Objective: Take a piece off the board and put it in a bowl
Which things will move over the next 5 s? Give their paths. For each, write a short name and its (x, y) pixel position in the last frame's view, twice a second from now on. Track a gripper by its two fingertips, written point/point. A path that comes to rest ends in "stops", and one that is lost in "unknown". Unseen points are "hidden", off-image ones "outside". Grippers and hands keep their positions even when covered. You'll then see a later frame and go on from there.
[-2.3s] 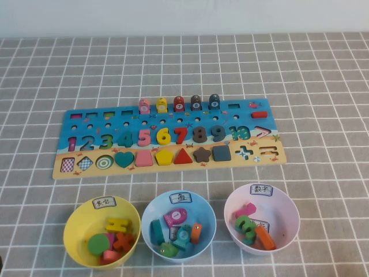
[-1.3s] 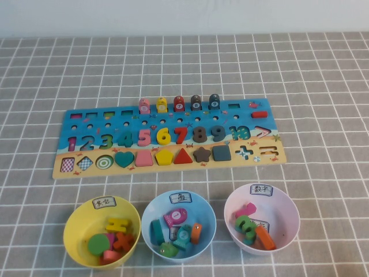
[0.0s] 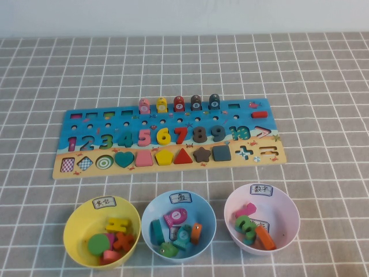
robot's left gripper: outside (10, 187)/(10, 187) (65, 160)/(66, 160) (114, 143)/(114, 143) (121, 141)/(120, 160) (124, 154)/(122, 173) (129, 154)/(126, 173) (127, 151)/(125, 170) (120, 147)/(118, 165) (121, 147)/(119, 166) (123, 149)/(121, 167)

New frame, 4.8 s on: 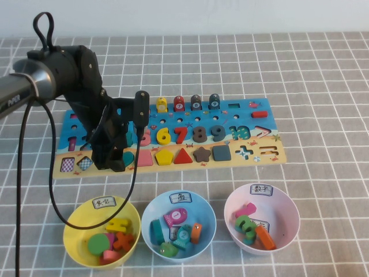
teal heart piece: (125, 159) (125, 159) (125, 158) (125, 149) (125, 137) (123, 139) (105, 174) (86, 209) (76, 230) hidden hidden
robot's left gripper: (122, 149)/(120, 167) (124, 151)/(122, 165) (124, 152)/(122, 164) (128, 141)/(126, 153) (120, 131)/(125, 141) (125, 126)/(138, 131) (102, 166)/(118, 173) (63, 214)/(82, 218) (68, 229)/(86, 233) (82, 242)/(99, 245) (82, 237)/(107, 242)

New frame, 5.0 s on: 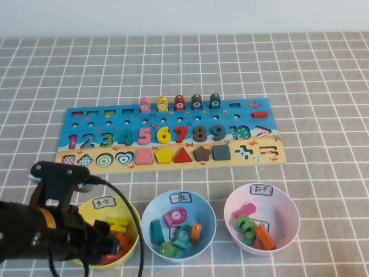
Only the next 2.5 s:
robot's left gripper: (82, 237)/(107, 242) (91, 213)/(95, 214) (29, 184)/(29, 185) (22, 225)/(22, 225) outside outside

